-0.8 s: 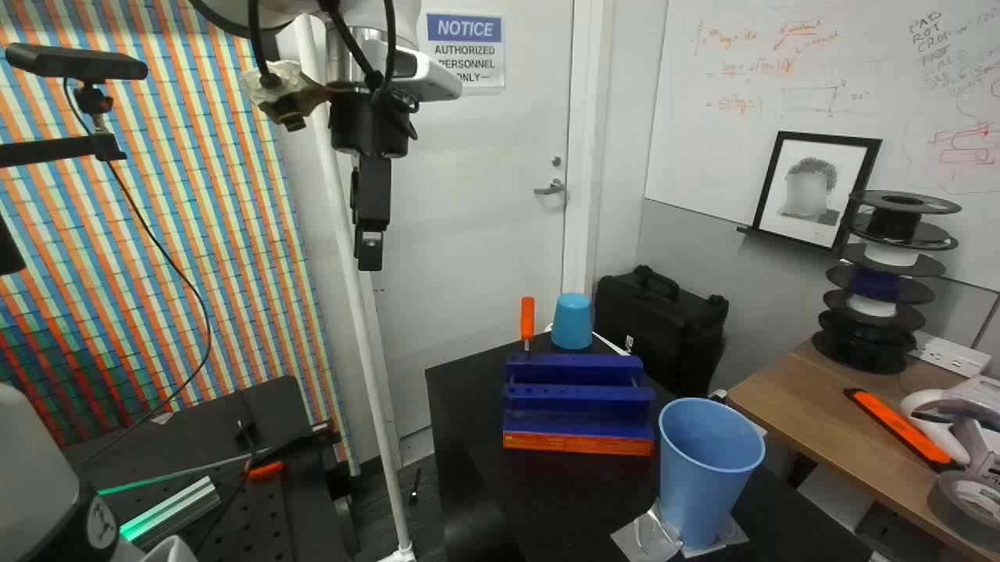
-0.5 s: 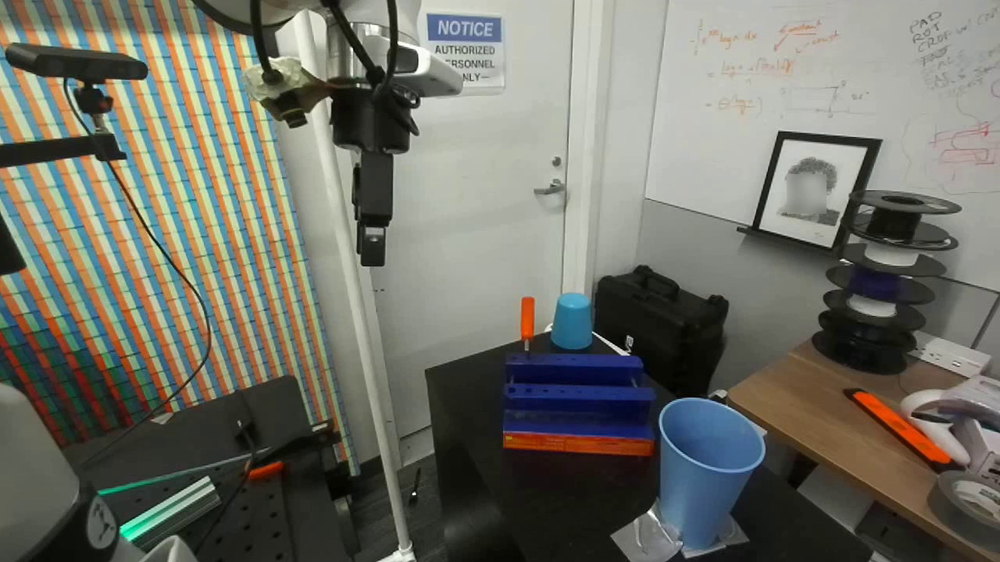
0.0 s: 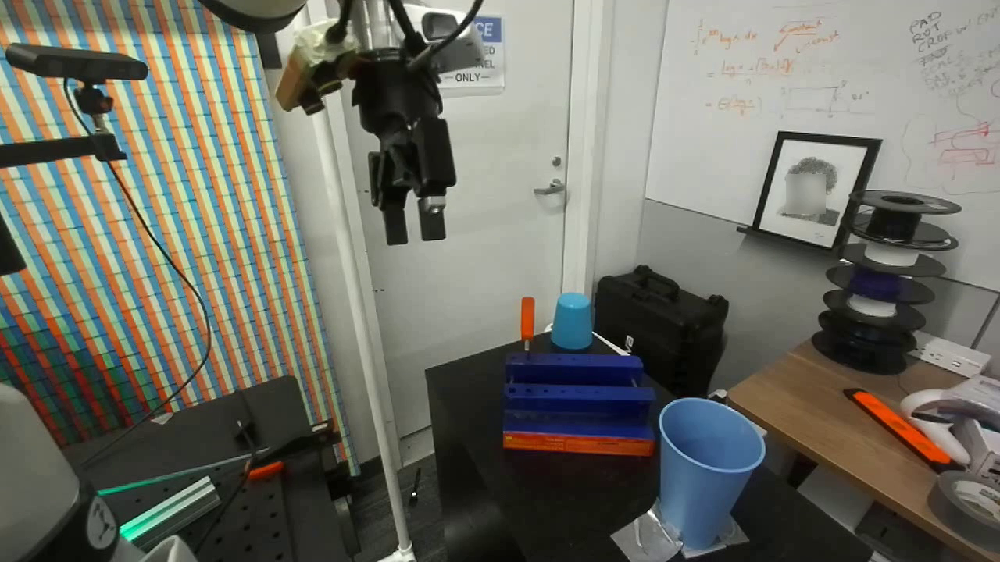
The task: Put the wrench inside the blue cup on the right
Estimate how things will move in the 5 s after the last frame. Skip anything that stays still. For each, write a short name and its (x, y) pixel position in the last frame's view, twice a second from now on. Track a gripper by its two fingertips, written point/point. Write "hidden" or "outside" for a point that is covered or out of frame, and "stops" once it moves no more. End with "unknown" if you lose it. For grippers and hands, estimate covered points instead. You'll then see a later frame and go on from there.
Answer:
orange T-handle hex wrench: (527, 334) (527, 334) (527, 334) (526, 335) (523, 336) (524, 336) (527, 333) (529, 313) (563, 308) (598, 302) (629, 315)
gripper: (440, 238)/(403, 244) (551, 238)/(486, 241) (544, 298)/(482, 297) (524, 329)/(463, 331) (551, 318)/(490, 329) (552, 319)/(505, 326) (533, 333)/(518, 335) (532, 301)/(517, 303) (511, 218)/(495, 223) (590, 198)/(569, 205) (654, 303)/(631, 305)

